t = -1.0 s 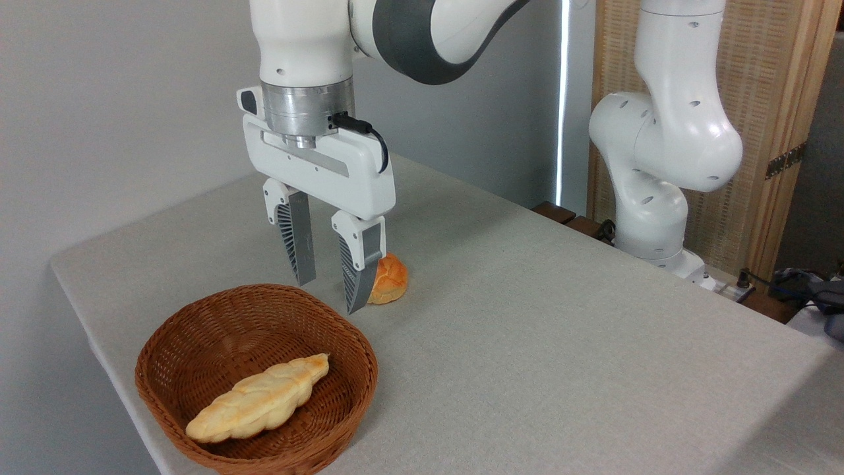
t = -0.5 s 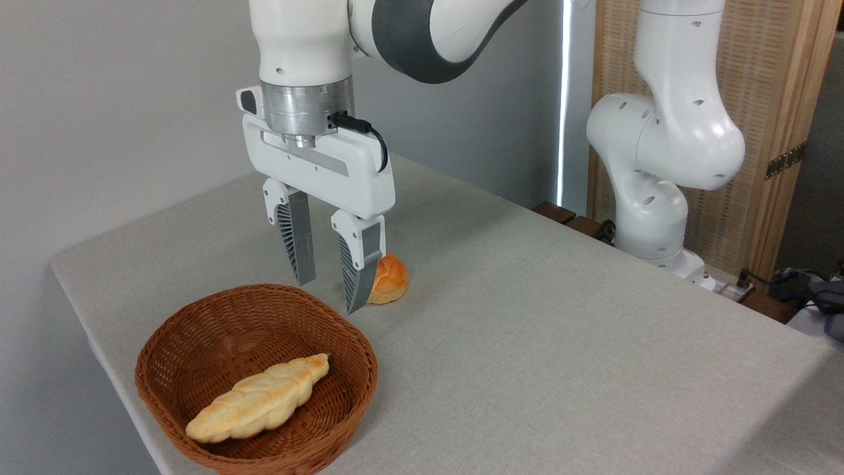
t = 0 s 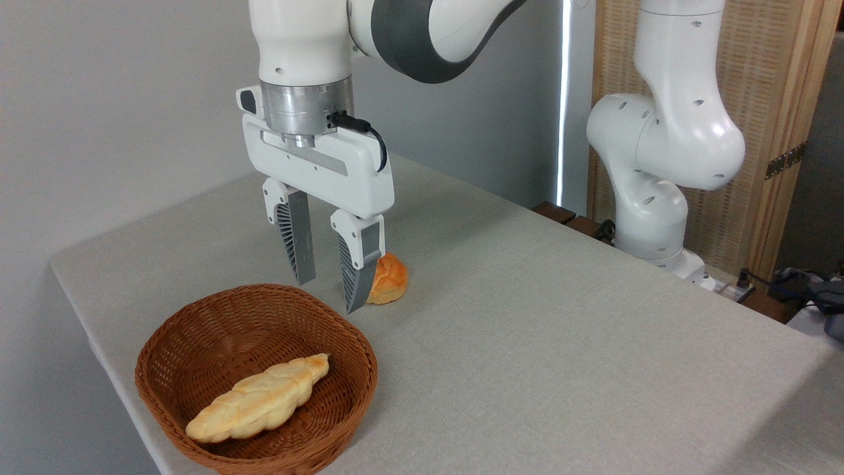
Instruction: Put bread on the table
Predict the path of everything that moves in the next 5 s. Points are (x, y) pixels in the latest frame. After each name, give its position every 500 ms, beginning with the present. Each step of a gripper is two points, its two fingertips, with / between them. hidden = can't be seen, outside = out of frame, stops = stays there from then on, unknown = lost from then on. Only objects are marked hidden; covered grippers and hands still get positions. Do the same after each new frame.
long braided bread: (259, 400) (259, 400) (259, 400) (259, 400) (259, 400) (259, 400) (259, 400) (264, 388) (269, 377) (274, 366) (276, 358)
robot gripper: (306, 282)/(355, 311) (305, 282)/(353, 311) (260, 315)/(305, 350) (232, 367)/(268, 404) (233, 379)/(266, 416) (237, 384)/(268, 421) (237, 384)/(268, 421) (245, 373)/(271, 403) (252, 362)/(275, 386) (259, 352)/(280, 371) (260, 345)/(286, 363)

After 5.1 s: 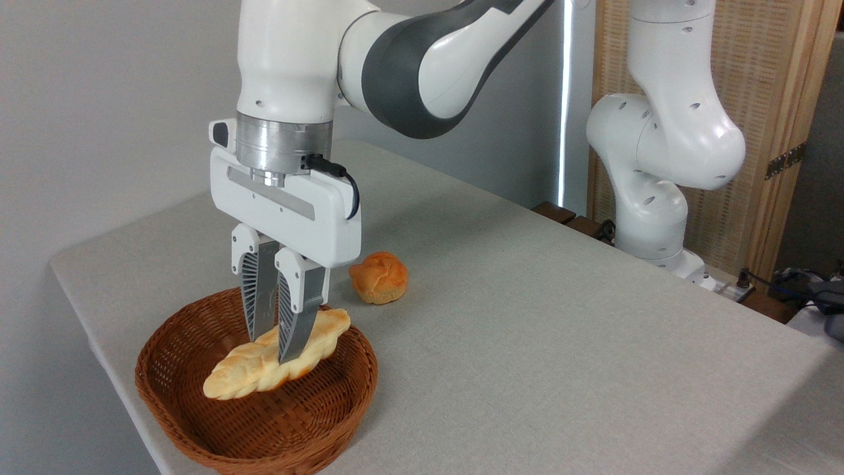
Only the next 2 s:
long braided bread: (277, 356) (332, 326) (388, 295) (418, 284) (421, 284)
robot gripper: (260, 343)/(287, 362) (314, 317)/(342, 334) (369, 288)/(396, 305) (400, 279)/(424, 293) (402, 280)/(426, 296)

